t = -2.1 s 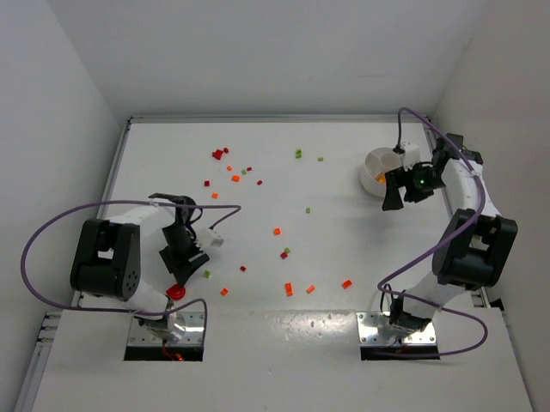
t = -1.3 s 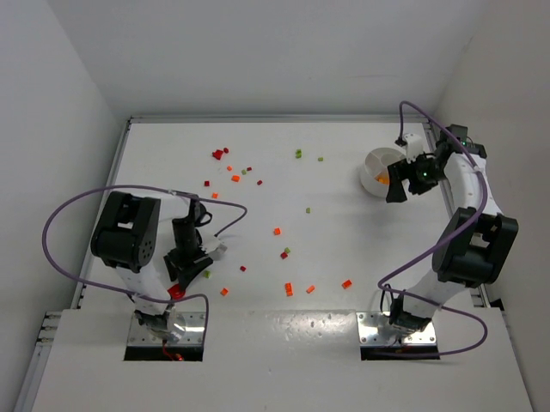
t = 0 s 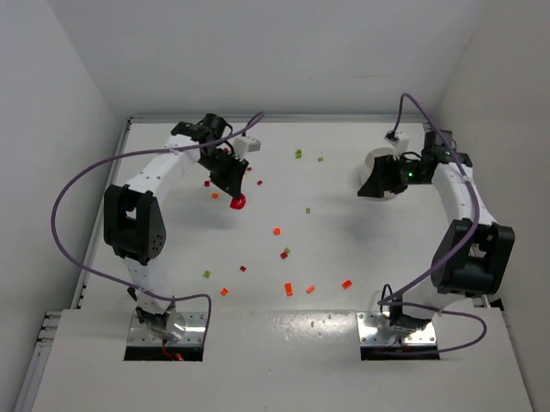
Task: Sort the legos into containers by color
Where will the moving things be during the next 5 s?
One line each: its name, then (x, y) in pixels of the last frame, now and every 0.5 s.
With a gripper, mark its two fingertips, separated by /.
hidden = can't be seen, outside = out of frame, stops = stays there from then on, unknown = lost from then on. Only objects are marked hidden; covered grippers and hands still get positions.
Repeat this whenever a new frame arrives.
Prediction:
round red lego piece: (238, 202) (278, 198) (282, 198) (288, 195) (316, 180) (356, 146) (381, 129) (384, 135) hidden hidden hidden
robot's left gripper: (237, 196)/(240, 198) (277, 192)/(280, 194) (282, 191)/(285, 192) (282, 190)/(286, 191) (262, 185)/(281, 192) (247, 173)/(267, 182) (248, 175)/(265, 183) (250, 174)/(267, 182) (251, 175)/(267, 182) (224, 150)/(248, 156) (204, 151)/(227, 154)
robot's right gripper: (359, 193)/(374, 188) (300, 184)/(313, 180) (283, 195)/(294, 190) (284, 195)/(286, 194) (307, 189)/(308, 189) (364, 144)/(365, 143) (388, 128)/(388, 127) (387, 144)/(388, 143) (386, 150)/(390, 144) (380, 131)/(396, 119) (365, 146)/(381, 140)

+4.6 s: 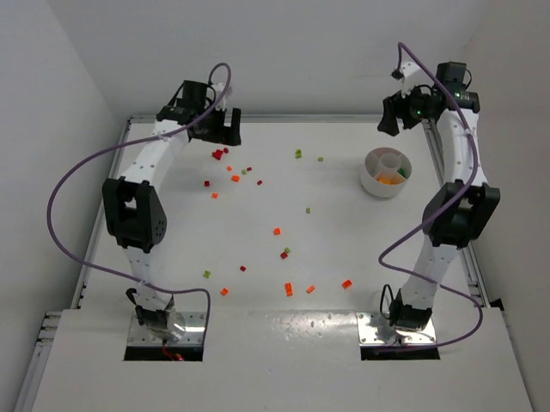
long red lego brick: (217, 155) (217, 155) (217, 155) (217, 156) (218, 161) (246, 160) (267, 180) (268, 178) (270, 178) (275, 175) (322, 155)
robot's left gripper: (215, 138)/(240, 143) (204, 153)/(227, 156) (204, 155)/(223, 158) (210, 152)/(222, 155) (215, 161)/(223, 163) (244, 157)/(250, 157) (272, 178)/(273, 173) (273, 178)/(274, 172) (275, 180)/(276, 174) (270, 181)/(273, 168) (240, 170)/(248, 157)
robot's right gripper: (378, 128)/(395, 117) (365, 145)/(380, 139) (364, 144)/(380, 138) (365, 143)/(380, 137) (361, 147)/(375, 141) (324, 186)/(332, 181) (296, 182)/(302, 167) (276, 188)/(280, 171) (267, 188)/(270, 174) (270, 178)/(270, 177) (330, 153)/(331, 152)

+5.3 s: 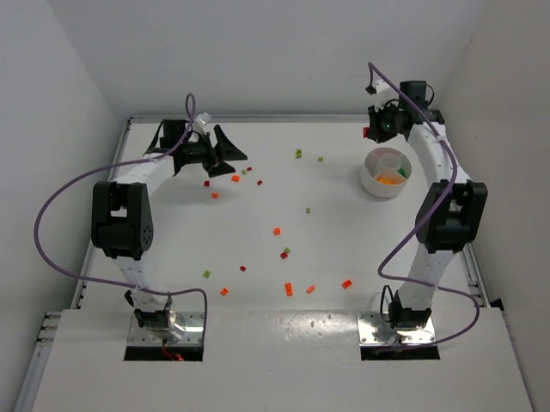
long red lego brick: (366, 132) (381, 141) (384, 141) hidden hidden hidden hidden hidden hidden hidden hidden
red lego brick: hidden hidden hidden hidden (218, 152) hidden hidden hidden hidden hidden (275, 185)
robot's left gripper: (235, 169)/(247, 157) (233, 171)/(246, 158) (233, 171)/(246, 159) (232, 171)/(246, 158) (207, 156)/(230, 150) (206, 153)/(218, 155) (206, 148)/(224, 152) (211, 151)/(225, 154) (217, 152)/(222, 153) (237, 154)/(241, 153) (274, 185)/(275, 182)
robot's right gripper: (368, 136)/(369, 136) (382, 144)/(383, 144) (388, 143)/(389, 143) (389, 147)/(392, 145) (377, 142)/(393, 135) (365, 142)/(383, 136) (365, 142)/(383, 136) (365, 142)/(383, 136) (365, 142)/(383, 136) (336, 168)/(348, 159) (290, 178)/(295, 164)

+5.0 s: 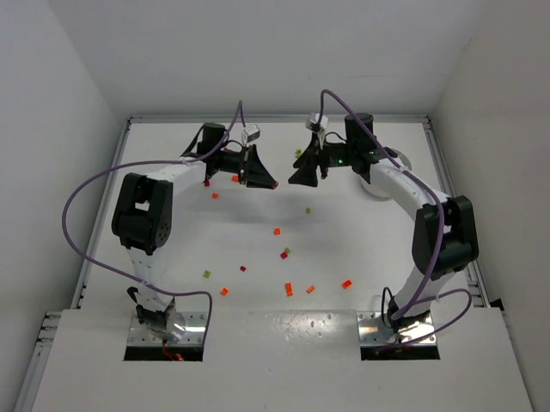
red lego brick: (275, 185) (276, 190) (278, 194) (278, 196) (297, 195) hidden hidden (381, 152) hidden hidden hidden
robot's left gripper: (274, 185)/(275, 182) (277, 191)/(277, 188) (280, 195)/(280, 192) (280, 198)/(281, 191) (253, 172)/(267, 167) (209, 138)/(236, 139) (209, 145)/(236, 146) (218, 149)/(245, 153) (217, 146)/(243, 149) (217, 154)/(236, 155) (220, 158)/(234, 158)
robot's right gripper: (289, 179)/(293, 165) (285, 194)/(283, 176) (278, 201)/(276, 190) (278, 197)/(278, 194) (319, 179)/(320, 177) (365, 140)/(368, 139) (379, 142)/(381, 141) (381, 145)/(385, 143) (375, 144)/(388, 139) (376, 119)/(402, 113) (376, 125)/(401, 120)

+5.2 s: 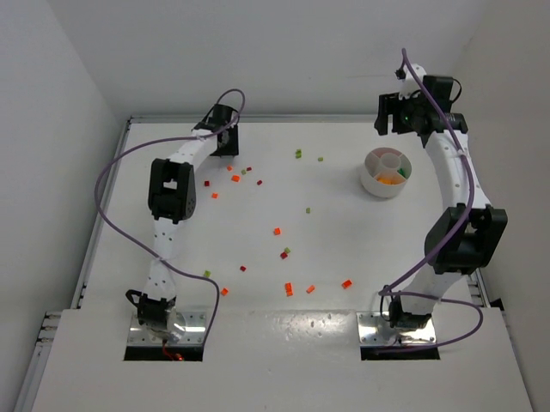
small red lego brick: hidden hidden hidden hidden hidden (280, 201) (282, 202) (284, 203) hidden (311, 190) (343, 171)
robot's left gripper: (221, 155)/(233, 155) (223, 151)/(229, 151) (230, 156)/(234, 156) (264, 166)/(266, 166) (278, 189)/(278, 188) (282, 199)/(282, 198) (283, 200)/(283, 199) (285, 203)/(285, 202) (285, 204)/(285, 197) (244, 172)/(259, 167) (217, 165)/(243, 165)
robot's right gripper: (377, 125)/(400, 120) (374, 127)/(397, 123) (362, 145)/(381, 140) (325, 176)/(333, 167) (296, 192)/(297, 178) (288, 207)/(285, 190) (283, 206)/(279, 190) (283, 206)/(281, 195) (283, 203)/(283, 199) (331, 173)/(334, 170) (368, 143)/(371, 141)

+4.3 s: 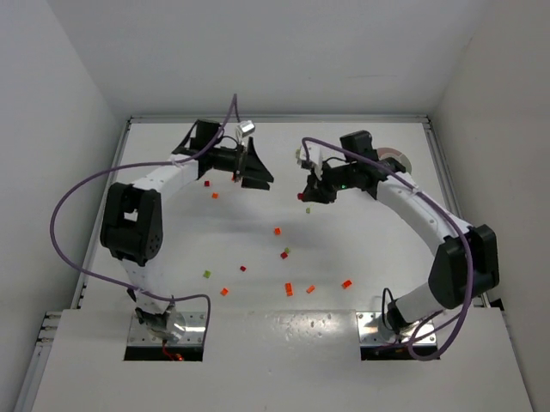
small red lego brick: (300, 197) (332, 178) (364, 159) hidden hidden hidden hidden hidden hidden hidden hidden
robot's left gripper: (270, 187)/(274, 180) (225, 171)/(249, 171) (214, 159)/(240, 160) (214, 163)/(240, 164) (223, 163)/(246, 167) (237, 163)/(245, 166) (247, 162)/(254, 166) (249, 166)/(255, 169) (249, 167)/(255, 171) (249, 169)/(252, 171) (258, 190)/(259, 191)
robot's right gripper: (302, 198)/(302, 194) (361, 145)/(364, 143) (376, 146)/(380, 144) (383, 152)/(387, 150) (381, 152)/(389, 148) (373, 149)/(388, 143) (369, 154)/(382, 149) (368, 154)/(381, 149) (366, 155)/(379, 150) (364, 158)/(377, 153) (346, 176)/(361, 165)

